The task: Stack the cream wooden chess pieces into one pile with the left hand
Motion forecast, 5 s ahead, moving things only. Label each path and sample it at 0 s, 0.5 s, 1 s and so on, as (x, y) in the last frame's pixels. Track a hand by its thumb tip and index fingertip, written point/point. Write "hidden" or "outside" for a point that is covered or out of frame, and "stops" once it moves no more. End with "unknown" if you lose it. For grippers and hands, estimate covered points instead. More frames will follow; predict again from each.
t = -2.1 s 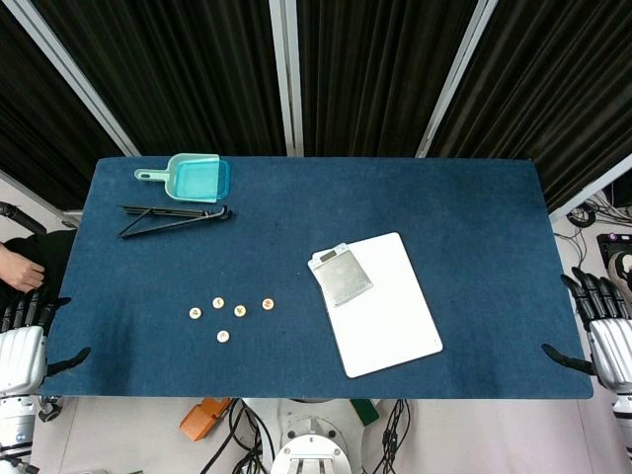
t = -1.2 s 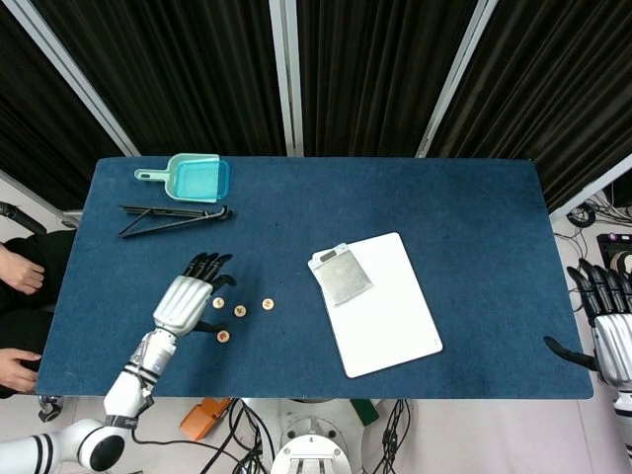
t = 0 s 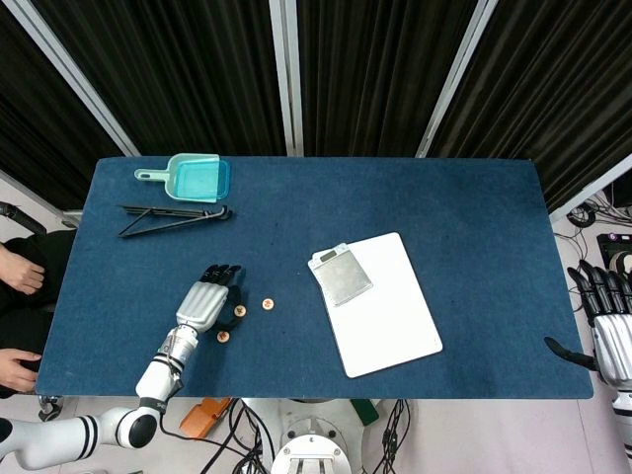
cream wooden chess piece: (240, 311) (246, 308) (260, 303) (267, 302) stops
cream wooden chess piece: hidden hidden hidden hidden hidden hidden hidden (218, 303) (218, 303) (219, 302) (248, 300)
left robot hand: (239, 317)/(238, 304) (244, 314)/(244, 301) (258, 310)/(260, 296) (264, 309)/(266, 295) (265, 309)/(267, 296) (265, 310)/(267, 296) (254, 311)/(256, 295) (228, 312)/(230, 293) (218, 310)/(220, 295) (218, 309)/(220, 295) (247, 307)/(250, 293)
right robot hand: (545, 338)/(568, 268) (545, 339)/(569, 269) (549, 339)/(574, 270) (552, 340)/(578, 271) stops

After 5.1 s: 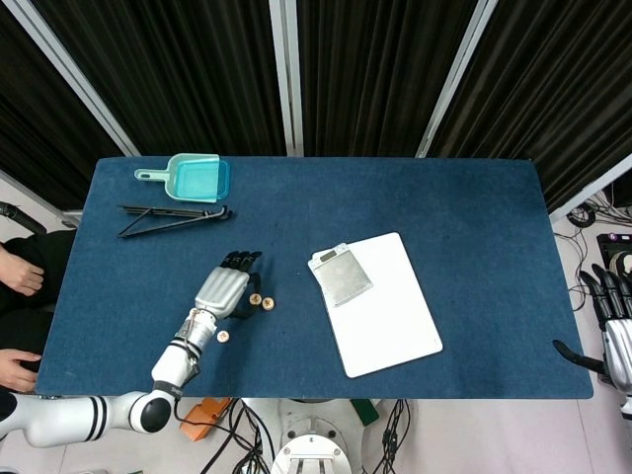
cream wooden chess piece: (255, 299) (265, 300) stops
cream wooden chess piece: hidden (196, 313) (196, 313) (196, 313) (196, 313) (196, 313) (196, 313) (196, 313) (196, 310) (243, 302) (267, 300)
left robot hand: (254, 306)/(258, 292) (264, 307)/(267, 293) (267, 309)/(269, 295) (267, 309)/(269, 295) (267, 312)/(272, 289) (226, 314)/(229, 288) (207, 317)/(208, 296) (195, 320)/(196, 306) (195, 317)/(196, 303) (241, 308)/(243, 295) (266, 307)/(268, 293)
right robot hand: (553, 341)/(581, 272) (555, 341)/(583, 272) (556, 341)/(583, 272) (556, 341)/(584, 272) (556, 341)/(584, 272) (552, 339)/(577, 270) (548, 338)/(572, 269) (545, 338)/(568, 269) (546, 340)/(569, 270) (547, 341)/(570, 271) (550, 342)/(574, 272)

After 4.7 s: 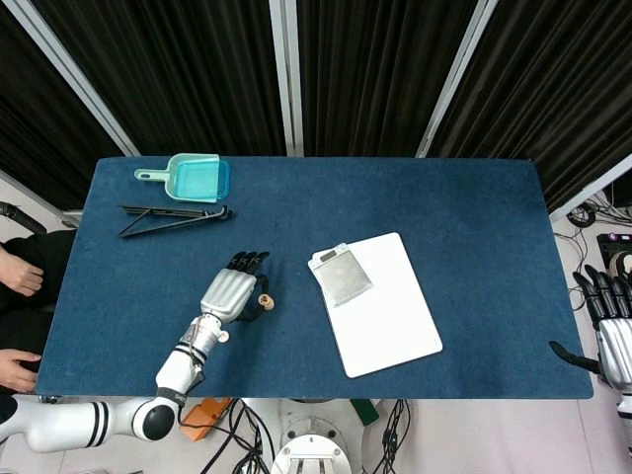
cream wooden chess piece: (223, 337) hidden (223, 337) (223, 337) (223, 337) (223, 337) (223, 337) (223, 337) (223, 335) (233, 320) (255, 300)
left robot hand: (263, 306)/(265, 292) (268, 307)/(270, 293) (268, 307)/(270, 293) (265, 308)/(267, 293) (259, 308)/(259, 290) (229, 321)/(229, 300) (213, 341)/(215, 320) (222, 346)/(225, 328) (222, 342)/(224, 328) (232, 327)/(234, 313) (255, 308)/(256, 293)

